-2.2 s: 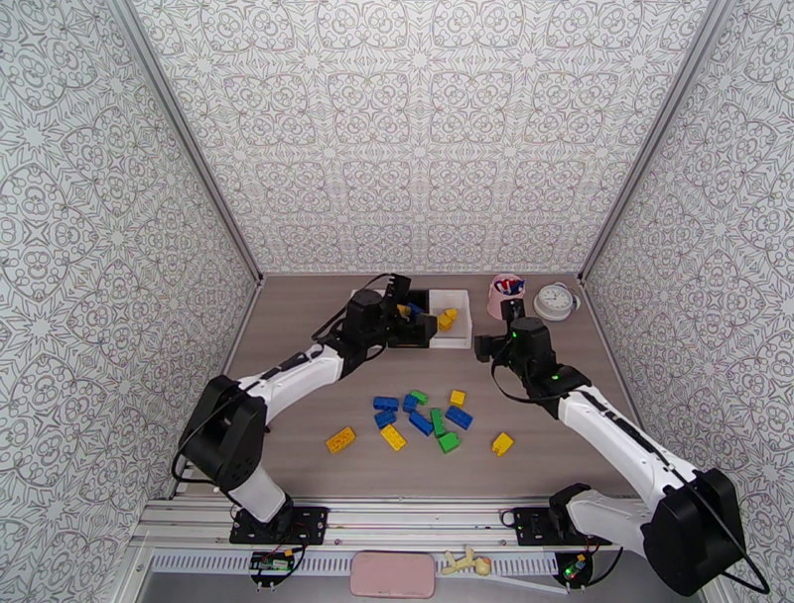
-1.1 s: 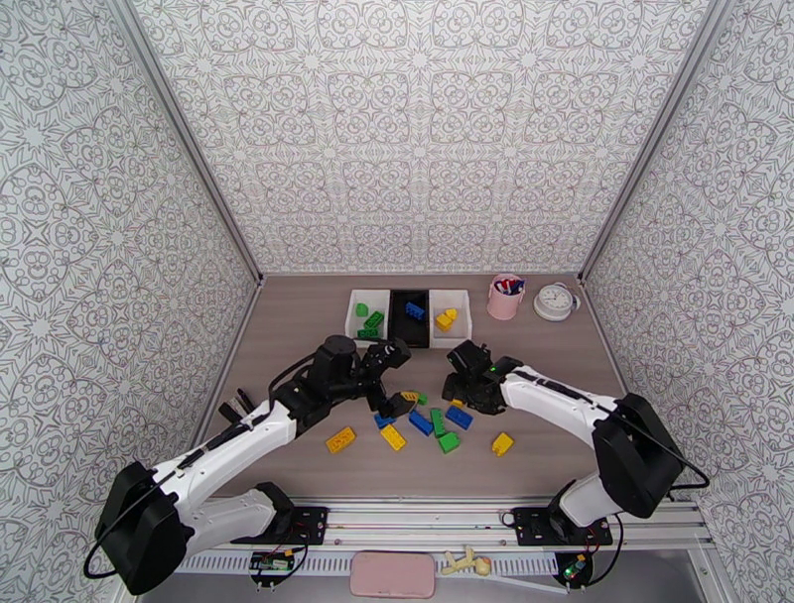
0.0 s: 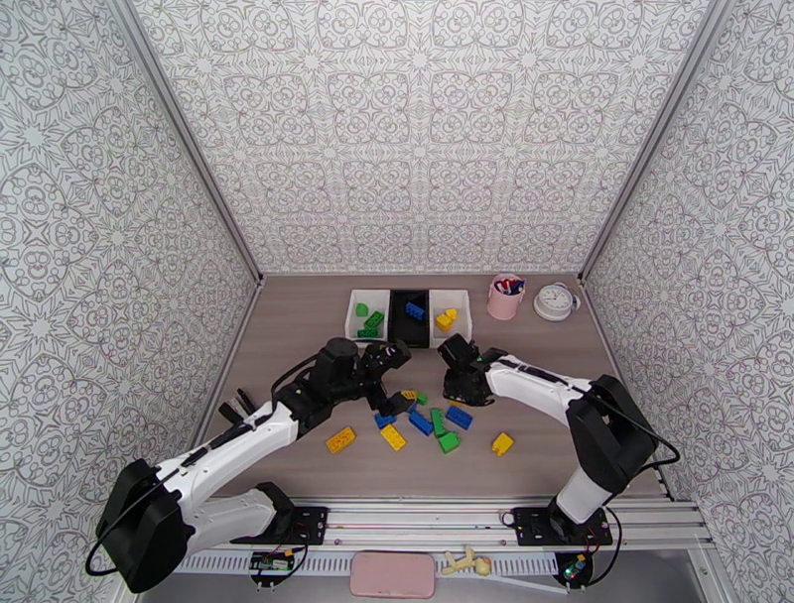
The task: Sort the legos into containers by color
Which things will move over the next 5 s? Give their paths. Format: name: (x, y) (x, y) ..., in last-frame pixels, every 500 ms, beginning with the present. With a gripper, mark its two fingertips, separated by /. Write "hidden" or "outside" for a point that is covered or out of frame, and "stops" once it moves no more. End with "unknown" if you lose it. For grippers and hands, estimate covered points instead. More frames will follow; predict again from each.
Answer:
small yellow square brick: (458, 397) hidden hidden hidden hidden (458, 315) (458, 315) (458, 315) (458, 315) hidden hidden
left gripper: (392, 365)/(417, 395) (390, 356)/(414, 383) (395, 351)/(423, 377) (392, 347)/(422, 373) (383, 354)/(414, 373) (375, 363)/(407, 374) (373, 380)/(403, 386) (371, 397)/(398, 397) (370, 403)/(398, 403) (372, 405)/(401, 405) (375, 399)/(402, 399)
right gripper: (449, 396)/(466, 400) (443, 334)/(459, 337) (440, 306)/(458, 309) (435, 298)/(455, 301) (439, 298)/(467, 300) (441, 301)/(475, 300) (439, 319)/(470, 308) (437, 337)/(464, 315) (433, 347)/(460, 323) (423, 351)/(451, 326) (422, 352)/(448, 327)

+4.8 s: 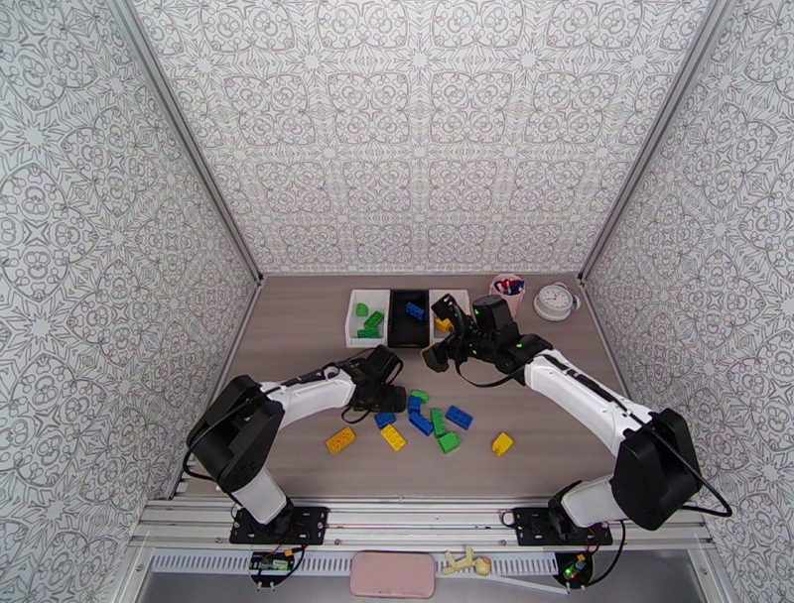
left gripper: (375, 406)/(402, 406) (375, 389)/(402, 389) (381, 346)/(407, 347) (390, 312)/(415, 313) (388, 303)/(416, 305) (379, 303)/(413, 308) (385, 332)/(413, 357) (401, 373)/(422, 408) (403, 378)/(421, 414) stops
right gripper: (422, 351)/(449, 326) (422, 353)/(448, 327) (423, 355)/(448, 328) (428, 353)/(454, 326) (432, 353)/(458, 328) (438, 357)/(463, 333) (443, 375)/(462, 349) (442, 407)/(460, 382) (449, 421)/(464, 401) (455, 424)/(464, 409) (455, 414)/(464, 399)

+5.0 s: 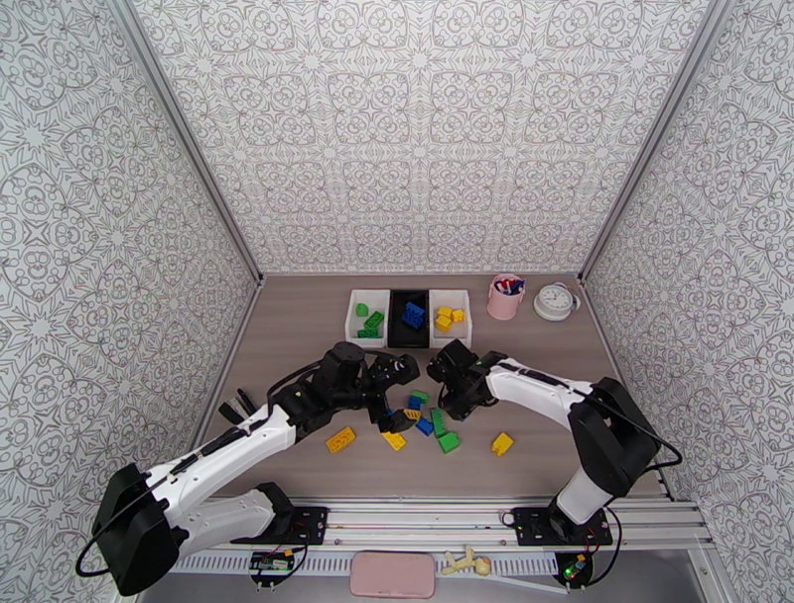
long blue brick: hidden (438, 339) (416, 311) (413, 315) (411, 315) (411, 314) (411, 314) (411, 314) (411, 314) (411, 314) hidden
left gripper: (403, 380)/(421, 414) (395, 370)/(416, 403) (388, 364)/(413, 393) (385, 358)/(411, 386) (386, 363)/(409, 393) (388, 369)/(408, 403) (387, 372)/(407, 406) (387, 373)/(407, 408) (387, 373)/(407, 408) (386, 371)/(406, 406) (374, 370)/(397, 403)
right gripper: (455, 414)/(464, 400) (437, 358)/(445, 343) (408, 319)/(418, 306) (402, 308)/(418, 298) (410, 316)/(431, 302) (420, 335)/(444, 318) (423, 378)/(449, 368) (425, 410)/(451, 406) (430, 417)/(447, 414) (431, 405)/(447, 402) (405, 355)/(420, 351)

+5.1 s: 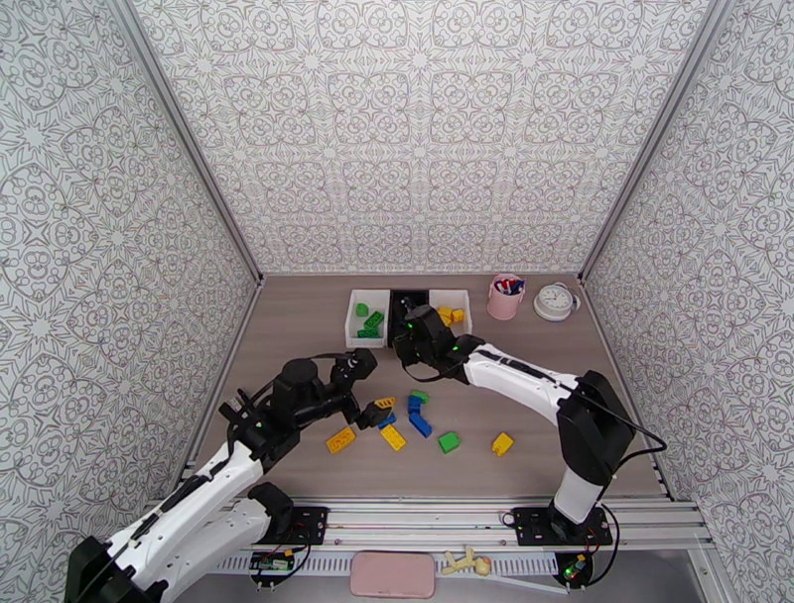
long yellow brick: (340, 439) (340, 439) (340, 439) (340, 439) (340, 439) (340, 439) (340, 440) (343, 432) (346, 424) hidden hidden
left gripper: (371, 370)/(395, 402) (356, 370)/(383, 398) (338, 377)/(370, 391) (321, 389)/(356, 388) (319, 413)/(352, 400) (324, 437)/(358, 419) (327, 445)/(356, 429) (331, 439)/(357, 423) (350, 403)/(376, 390) (385, 342)/(410, 335) (412, 308)/(436, 304)
right gripper: (398, 344)/(413, 339) (369, 314)/(384, 310) (365, 306)/(381, 302) (365, 301)/(384, 297) (364, 296)/(394, 290) (367, 298)/(397, 290) (369, 301)/(400, 292) (378, 302)/(410, 293) (399, 305)/(433, 299) (433, 316)/(467, 312) (454, 329)/(489, 327)

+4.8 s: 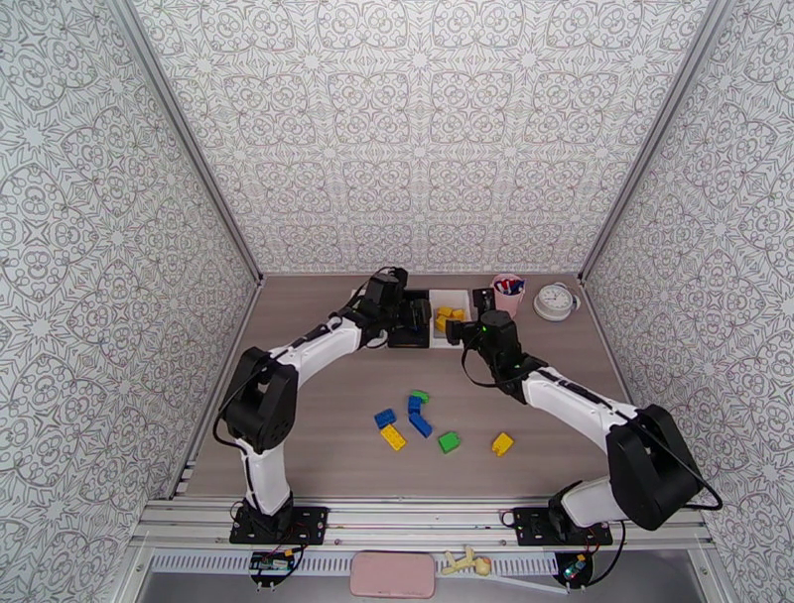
left gripper: (403, 313)/(427, 309) (426, 300)/(449, 297) (428, 299)/(459, 293) (417, 303)/(452, 300) (400, 323)/(429, 337) (384, 344)/(406, 375) (375, 369)/(392, 404) (370, 370)/(387, 406) stops
right gripper: (449, 325)/(484, 323) (460, 334)/(496, 332) (462, 334)/(496, 332) (460, 342)/(495, 340) (442, 361)/(469, 348) (421, 380)/(442, 358) (410, 396)/(426, 377) (415, 401)/(423, 388) (416, 397)/(422, 385) (413, 383)/(419, 372) (388, 330)/(396, 320)

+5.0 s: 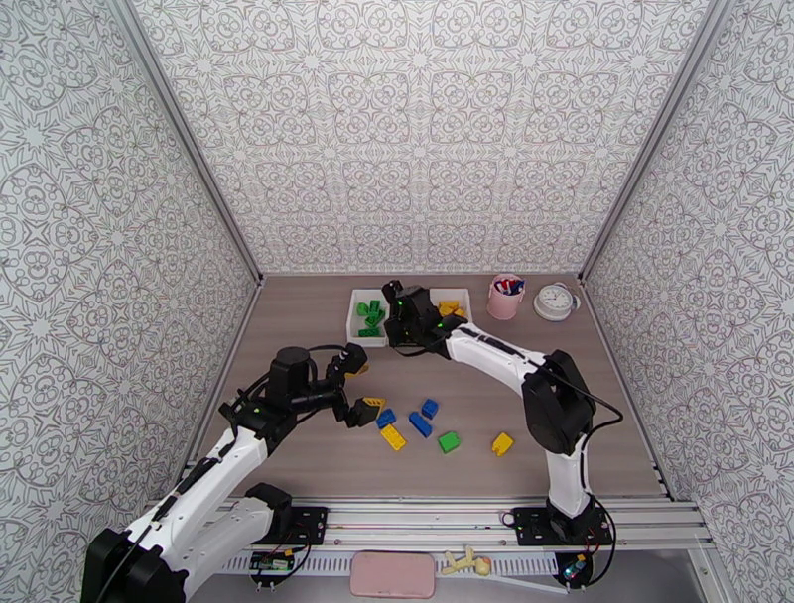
left gripper: (367, 368)/(385, 402) (363, 366)/(382, 400) (363, 368)/(382, 402) (371, 380)/(386, 414) (384, 392)/(392, 421) (387, 401)/(392, 422) (388, 405)/(392, 422) (386, 392)/(392, 407) (390, 352)/(399, 365) (393, 308)/(406, 316) (398, 294)/(413, 300)
right gripper: (388, 330)/(396, 320) (375, 308)/(383, 299) (370, 308)/(389, 297) (396, 319)/(423, 303) (437, 347)/(464, 326) (439, 360)/(466, 335) (437, 370)/(463, 342) (433, 370)/(457, 342) (431, 367)/(455, 339) (427, 359)/(453, 331) (426, 354)/(452, 326)

